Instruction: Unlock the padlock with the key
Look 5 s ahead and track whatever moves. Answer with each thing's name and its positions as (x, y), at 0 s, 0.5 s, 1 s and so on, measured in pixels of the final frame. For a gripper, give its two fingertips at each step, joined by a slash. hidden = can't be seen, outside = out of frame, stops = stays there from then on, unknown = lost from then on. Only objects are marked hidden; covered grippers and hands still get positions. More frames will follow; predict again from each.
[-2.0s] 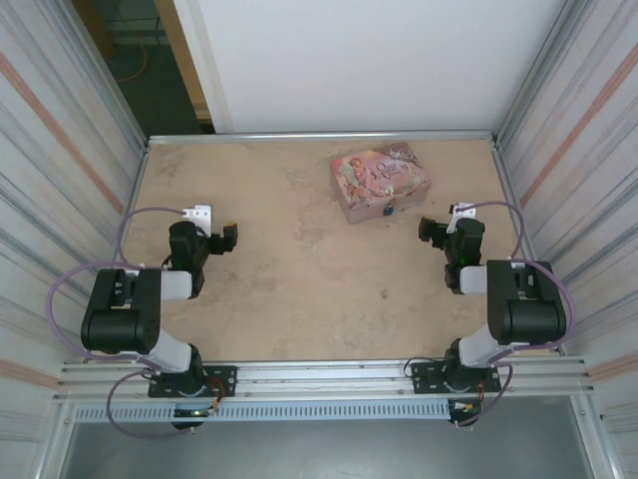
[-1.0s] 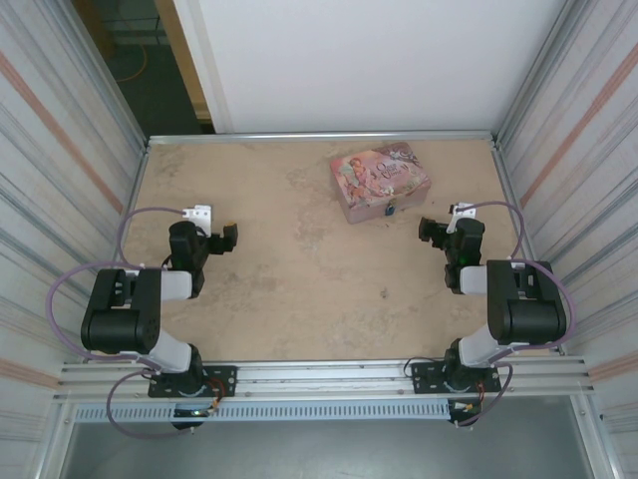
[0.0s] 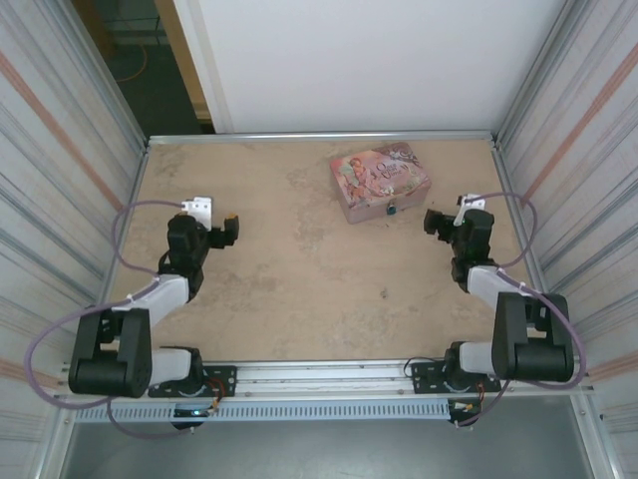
pink illustrated tin box: (380, 183) (380, 183) (380, 183) (378, 183) (377, 186) (361, 197) (346, 206) (335, 212) (327, 217) stops
small blue padlock: (391, 209) (389, 210) (392, 209) (391, 209) (385, 213) (366, 226) (347, 236) (332, 242) (321, 247) stops
robot's left gripper: (196, 213)/(230, 216) (238, 205)/(268, 200) (309, 202)/(335, 197) (337, 199)/(361, 195) (340, 202)/(364, 198) (324, 210)/(349, 205) (292, 217)/(318, 210) (280, 214)/(305, 206) (261, 216)/(287, 211) (263, 261)/(287, 258) (268, 269)/(293, 265)
robot's right gripper: (435, 211)/(469, 217) (443, 187)/(469, 199) (429, 178)/(448, 190) (416, 169)/(433, 177) (405, 181)/(422, 186) (388, 202)/(408, 205) (354, 230)/(377, 229) (347, 237)/(374, 235) (371, 241)/(400, 240) (384, 285)/(405, 288) (383, 291)/(396, 295)

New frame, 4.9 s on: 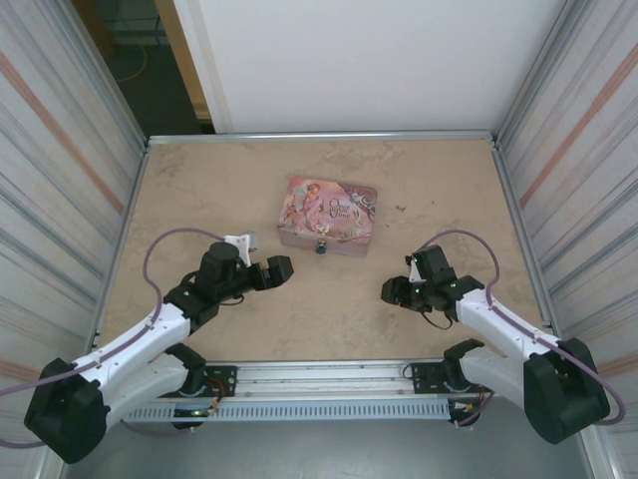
small metal key: hidden hidden hidden (380, 294) (371, 276) (349, 259) (332, 256) (325, 256) (320, 256) (322, 254) (316, 255)
robot's left gripper: (268, 269)/(293, 265) (267, 269)/(293, 265) (267, 269)/(293, 265) (266, 269)/(292, 265) (275, 247)/(298, 252) (306, 238)/(313, 248) (320, 242)/(325, 253) (324, 246)/(327, 253) (324, 246)/(324, 246) stops
robot's right gripper: (384, 293)/(398, 297) (383, 289)/(391, 292) (383, 291)/(388, 293) (381, 291)/(381, 291) (374, 272)/(375, 272) (354, 248)/(354, 248) (334, 252)/(334, 252) (324, 253)/(324, 253) (323, 253)/(323, 251) (325, 252)/(328, 245) (317, 257)/(319, 251)

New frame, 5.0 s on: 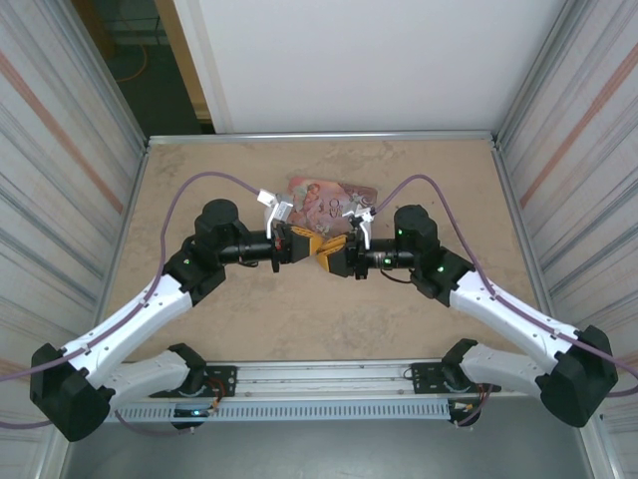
small metal key: (316, 255) (315, 255) (315, 255) (319, 255) (325, 254) (331, 253) (339, 244) (348, 235) (344, 231) (341, 229) (339, 229)
robot's left gripper: (321, 242)/(322, 242) (321, 240)/(321, 240) (320, 240)/(320, 240) (320, 240)/(320, 240) (319, 241)/(319, 241) (301, 232)/(312, 246) (284, 258)/(305, 267) (293, 251)/(311, 255) (297, 231)/(314, 234) (303, 237)/(320, 242) (311, 239)/(327, 245)
robot's right gripper: (317, 257)/(319, 251) (316, 257)/(317, 253) (317, 258)/(319, 251) (316, 255)/(317, 253) (320, 252)/(321, 252) (331, 252)/(331, 252) (343, 240)/(343, 240) (350, 233)/(350, 233) (348, 227)/(348, 227) (343, 227)/(343, 227) (342, 227)/(343, 227)

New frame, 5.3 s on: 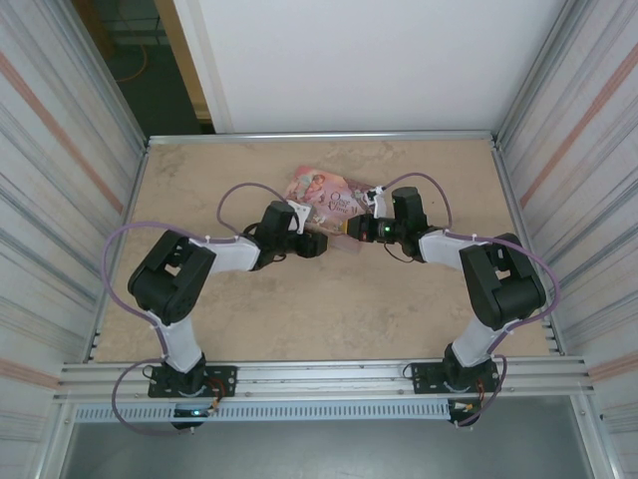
small metal key: (339, 229) (339, 229) (337, 229) (337, 229) (337, 229) (337, 229) (337, 229) (338, 229) (342, 230) (341, 222) (329, 202)
robot's left gripper: (312, 238)/(327, 242) (314, 239)/(325, 241) (314, 241)/(324, 242) (314, 240)/(323, 240) (309, 239)/(321, 239) (310, 236)/(321, 237) (314, 233)/(324, 234) (318, 230)/(326, 231) (319, 230)/(326, 231) (313, 230)/(328, 232) (304, 224)/(320, 228)
robot's right gripper: (342, 226)/(342, 227) (341, 226)/(342, 226) (341, 226)/(341, 226) (341, 226)/(341, 226) (340, 227)/(340, 227) (340, 226)/(340, 226) (340, 226)/(340, 226) (339, 228)/(339, 228) (347, 228)/(347, 228) (344, 217)/(344, 217) (327, 198)/(327, 198)

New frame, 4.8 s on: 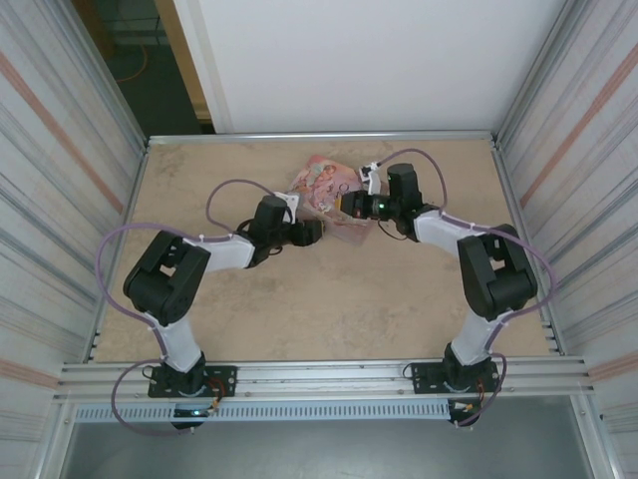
small metal key: (334, 204) (322, 199) (318, 204) (316, 207) (316, 207) (316, 207) (316, 207) (316, 207) (316, 207) (328, 212) (356, 223)
robot's left gripper: (304, 226)/(320, 228) (307, 227)/(323, 232) (308, 226)/(323, 232) (306, 230)/(321, 236) (310, 227)/(324, 232) (313, 224)/(326, 229) (315, 224)/(326, 229) (316, 225)/(326, 230) (319, 227)/(328, 232) (322, 229)/(328, 232) (322, 234)/(327, 236)
robot's right gripper: (336, 202)/(336, 202) (324, 197)/(324, 197) (321, 203)/(321, 203) (317, 208)/(317, 208) (317, 208)/(317, 208) (317, 208)/(317, 208) (317, 208)/(318, 208) (317, 208)/(318, 208) (318, 208)/(318, 208) (321, 211)/(321, 211) (357, 221)/(357, 221)

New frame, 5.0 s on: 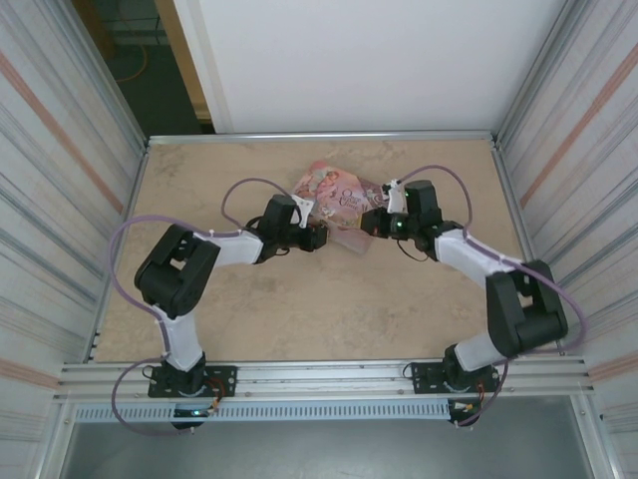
pink illustrated tin box: (338, 207) (338, 216) stops
small metal key: (356, 223) (352, 267) (347, 273) (339, 267) (341, 254) (340, 233) (339, 237) stops
robot's left gripper: (322, 234)/(327, 236) (323, 247)/(328, 246) (325, 248)/(330, 246) (326, 246)/(330, 244) (305, 248)/(315, 248) (307, 256)/(321, 262) (315, 258)/(329, 266) (319, 255)/(332, 263) (318, 250)/(331, 257) (313, 246)/(327, 253) (317, 243)/(330, 250)
robot's right gripper: (358, 221)/(358, 221) (354, 268)/(354, 268) (347, 275)/(347, 274) (340, 271)/(341, 271) (345, 249)/(345, 249) (343, 232)/(343, 232) (344, 236)/(344, 236) stops

